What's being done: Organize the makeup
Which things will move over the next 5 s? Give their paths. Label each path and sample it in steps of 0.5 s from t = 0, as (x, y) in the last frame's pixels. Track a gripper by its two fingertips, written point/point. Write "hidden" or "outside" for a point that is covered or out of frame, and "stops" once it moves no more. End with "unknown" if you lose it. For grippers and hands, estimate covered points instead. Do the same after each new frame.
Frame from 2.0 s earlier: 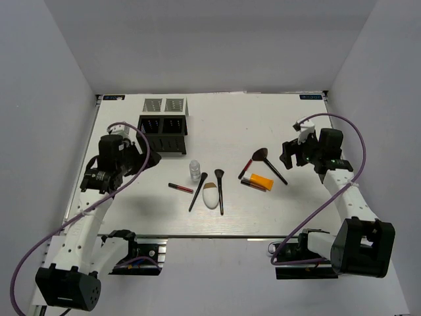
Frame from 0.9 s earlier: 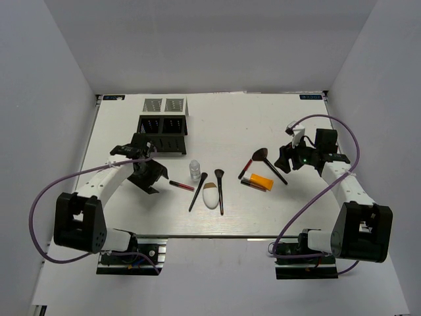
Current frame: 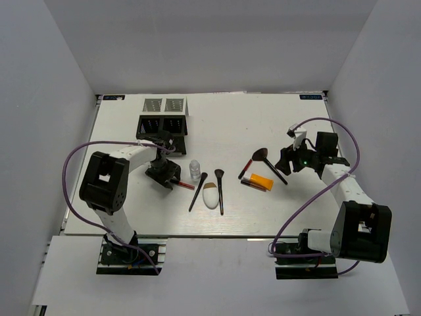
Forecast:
orange-red lip gloss with black cap: (182, 184) (175, 193) (155, 143) hidden hidden hidden hidden (149, 109) stops
robot's left gripper: (171, 188)/(178, 180) (171, 189)/(173, 188) (146, 137)/(148, 135) (148, 90)/(149, 89) (147, 86)/(149, 85) (143, 92)/(153, 87) (159, 104)/(163, 103) (153, 162)/(168, 156) (146, 175)/(161, 167) (144, 178)/(160, 170) (142, 181)/(157, 173)
robot's right gripper: (276, 166)/(287, 158) (277, 165)/(288, 158) (275, 167)/(285, 160) (275, 167)/(279, 163) (276, 168)/(280, 163) (275, 165)/(282, 159) (271, 166)/(276, 160) (252, 156)/(261, 156) (247, 163)/(256, 164) (244, 162)/(251, 163) (239, 161)/(241, 161)

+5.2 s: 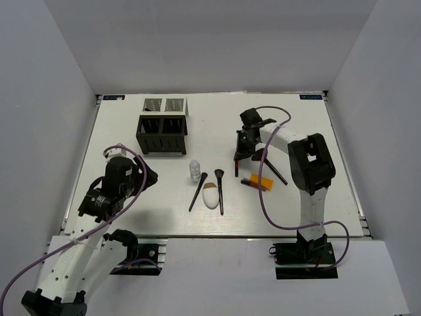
dark red lip gloss with black cap: (237, 165) (209, 125) (176, 82) (146, 101) (152, 101) (153, 106) stops
robot's left gripper: (140, 182)/(156, 174) (140, 182)/(155, 174) (141, 178)/(156, 170) (142, 183)/(156, 175) (144, 184)/(158, 176) (144, 185)/(159, 176) (148, 182)/(161, 175) (170, 162)/(170, 162) (162, 166)/(175, 163) (157, 171)/(170, 168) (156, 172)/(169, 168)
robot's right gripper: (236, 159)/(237, 159) (223, 133)/(224, 133) (173, 73)/(174, 71) (145, 97)/(146, 95) (151, 96)/(152, 95) (153, 101)/(155, 99) (155, 102)/(158, 98) (206, 78)/(209, 73) (244, 181)/(247, 171) (243, 187)/(247, 179) (241, 187)/(245, 181)

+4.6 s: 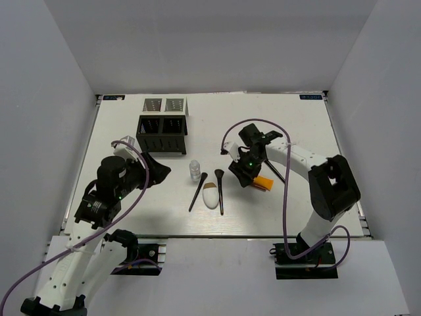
brown lip gloss with black cap: (253, 186) (253, 186) (253, 186) (250, 185) (213, 144) (165, 92) (158, 98) (154, 102) (155, 106) stops
robot's left gripper: (156, 172)/(169, 168) (156, 172)/(169, 168) (156, 173)/(169, 169) (156, 174)/(169, 170) (153, 173)/(166, 169) (152, 173)/(165, 168) (154, 176)/(167, 171) (154, 176)/(167, 171) (154, 178)/(168, 172) (163, 173)/(165, 172) (177, 177)/(189, 175)
robot's right gripper: (242, 186)/(247, 178) (241, 188)/(245, 181) (244, 188)/(248, 181) (245, 186)/(245, 186) (199, 106)/(199, 104) (161, 88)/(162, 87) (147, 98)/(148, 97) (151, 98)/(152, 97) (150, 104)/(157, 96) (158, 98)/(158, 98) (231, 86)/(245, 74)

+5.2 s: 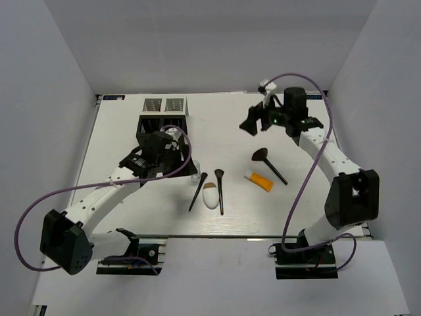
small clear bottle: (195, 171) (195, 171) (195, 171) (195, 169) (195, 167) hidden hidden hidden hidden hidden (174, 105)
robot's left gripper: (183, 172)/(197, 171) (184, 170)/(202, 170) (188, 169)/(198, 169) (188, 166)/(200, 166) (196, 137)/(207, 137) (170, 91)/(180, 89) (168, 92)/(178, 90) (169, 97)/(178, 95) (166, 99)/(180, 96) (182, 94)/(182, 94) (195, 180)/(206, 181)
robot's right gripper: (240, 125)/(252, 115) (247, 138)/(258, 130) (247, 142)/(257, 134) (248, 143)/(258, 134) (253, 140)/(255, 138) (254, 144)/(254, 144) (254, 144)/(254, 144) (253, 146)/(255, 144) (251, 147)/(256, 142) (254, 145)/(254, 145) (254, 156)/(259, 152)

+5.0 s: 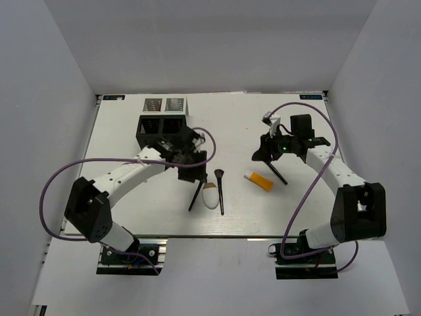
slim black makeup brush: (198, 191) (197, 189) (197, 188) (197, 180) hidden hidden hidden hidden (145, 124) stops
robot's left gripper: (195, 180)/(206, 181) (189, 194)/(199, 196) (194, 186)/(202, 187) (199, 166)/(199, 166) (144, 93)/(144, 93) (136, 105)/(137, 105) (134, 114)/(144, 109) (167, 101)/(167, 101) (207, 154)/(220, 154) (219, 175)/(231, 176) (215, 178)/(224, 179)
robot's right gripper: (254, 156)/(259, 152) (257, 161)/(259, 159) (257, 161)/(259, 159) (255, 163)/(261, 157) (256, 161)/(258, 159) (255, 162)/(259, 158) (256, 160)/(263, 154) (266, 155)/(268, 154) (268, 156)/(276, 151) (271, 158)/(280, 153) (272, 159)/(281, 155)

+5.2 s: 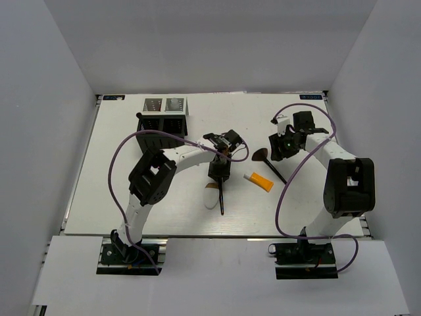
long black powder brush: (220, 190) hidden hidden hidden hidden hidden hidden (144, 121) stops
black fan brush: (269, 165) (269, 165) (269, 165) (269, 165) (269, 165) (269, 165) (269, 165) (269, 161) (232, 118) (156, 100) (143, 107)
robot's left gripper: (217, 179)/(223, 180) (221, 175)/(224, 175) (186, 109)/(189, 108) (135, 94)/(137, 93) (134, 100)/(135, 99) (134, 107)/(143, 102) (141, 122)/(154, 116) (139, 161)/(152, 153) (145, 191)/(156, 181) (143, 196)/(153, 186) (143, 199)/(154, 188)
robot's right gripper: (272, 159)/(281, 155) (272, 159)/(280, 155) (272, 159)/(280, 155) (271, 159)/(279, 155) (270, 160)/(280, 155) (270, 157)/(279, 152) (265, 163)/(273, 157) (268, 163)/(269, 162) (233, 119)/(233, 117) (150, 98)/(151, 96) (142, 105)/(143, 103)

